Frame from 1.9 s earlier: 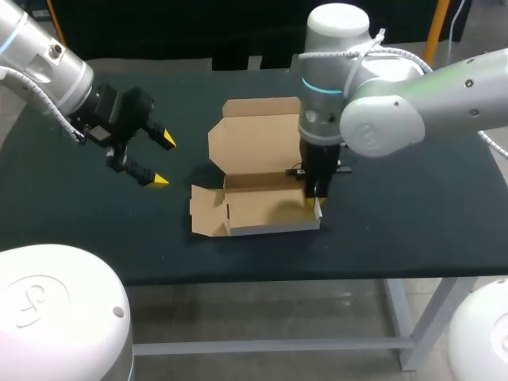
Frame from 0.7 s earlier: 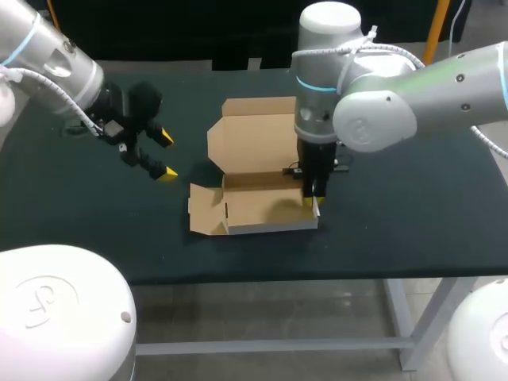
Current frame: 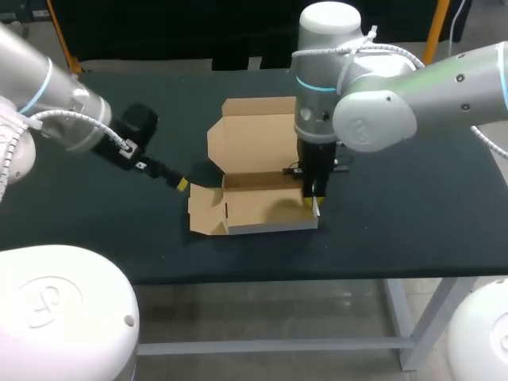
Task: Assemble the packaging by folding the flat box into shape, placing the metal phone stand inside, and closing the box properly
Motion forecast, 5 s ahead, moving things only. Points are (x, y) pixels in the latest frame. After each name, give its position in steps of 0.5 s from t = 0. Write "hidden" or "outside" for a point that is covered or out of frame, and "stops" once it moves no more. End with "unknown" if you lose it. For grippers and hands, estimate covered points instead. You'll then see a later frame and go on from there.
robot's left gripper: (166, 177) (168, 183) (178, 197) (188, 202) (193, 202) (204, 194) (215, 187) (220, 184) (184, 187) (171, 202) (179, 207)

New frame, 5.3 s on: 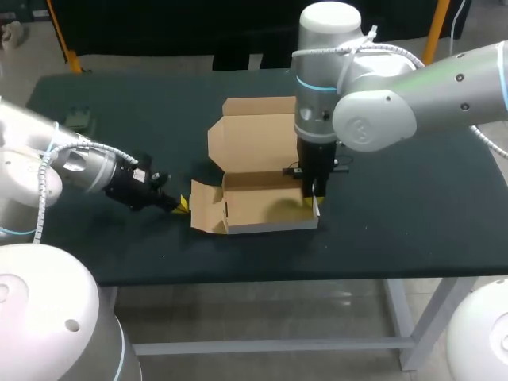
robot's left gripper: (182, 208) (193, 205) (204, 201) (210, 199) (212, 197) (211, 197) (215, 199) (222, 198) (226, 199) stops

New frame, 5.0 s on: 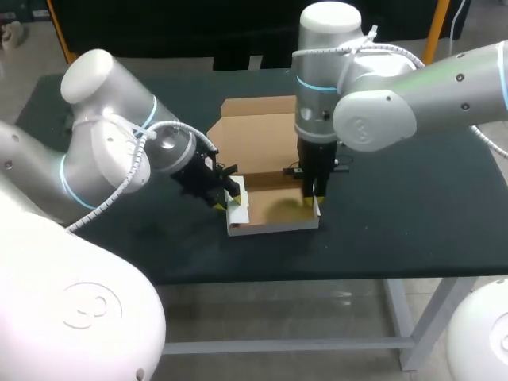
robot's right gripper: (316, 201) (316, 201) (316, 201) (316, 201) (316, 201) (315, 199) (317, 196) (329, 196) (340, 197) (353, 199) (376, 207)

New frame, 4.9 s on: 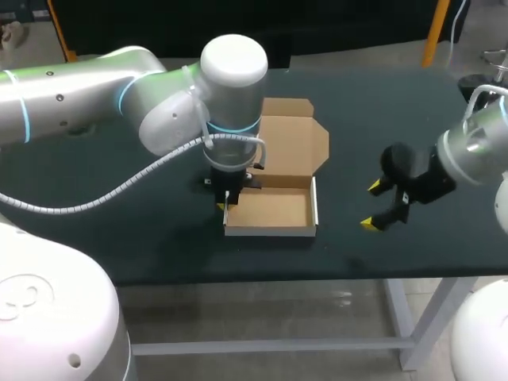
cardboard mailer box: (271, 167) (267, 167) (264, 167) (262, 166) stops
robot's left gripper: (226, 203) (221, 203) (219, 203) (216, 203) (216, 203) (218, 201) (216, 202) (220, 198) (216, 193) (200, 200) (181, 205)
robot's right gripper: (373, 206) (383, 209) (387, 214) (389, 213) stops

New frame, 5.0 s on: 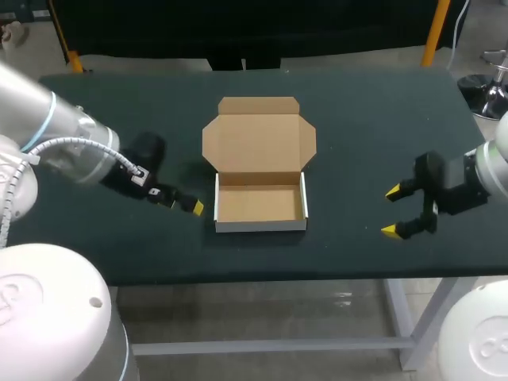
robot's left gripper: (181, 205) (161, 210) (141, 202) (124, 198) (116, 196) (112, 195) (111, 195) (111, 195) (112, 193) (105, 187) (95, 183)
robot's right gripper: (392, 212) (405, 203) (420, 195) (431, 195) (443, 202) (453, 201) stops

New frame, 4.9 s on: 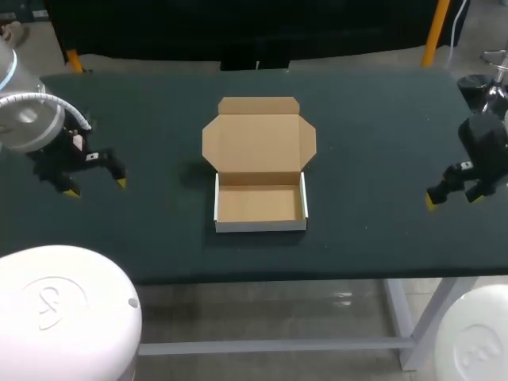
robot's left gripper: (97, 184) (90, 182) (87, 175) (82, 163) (78, 154) (75, 149) (74, 150) (69, 159) (70, 155) (70, 151) (70, 150)

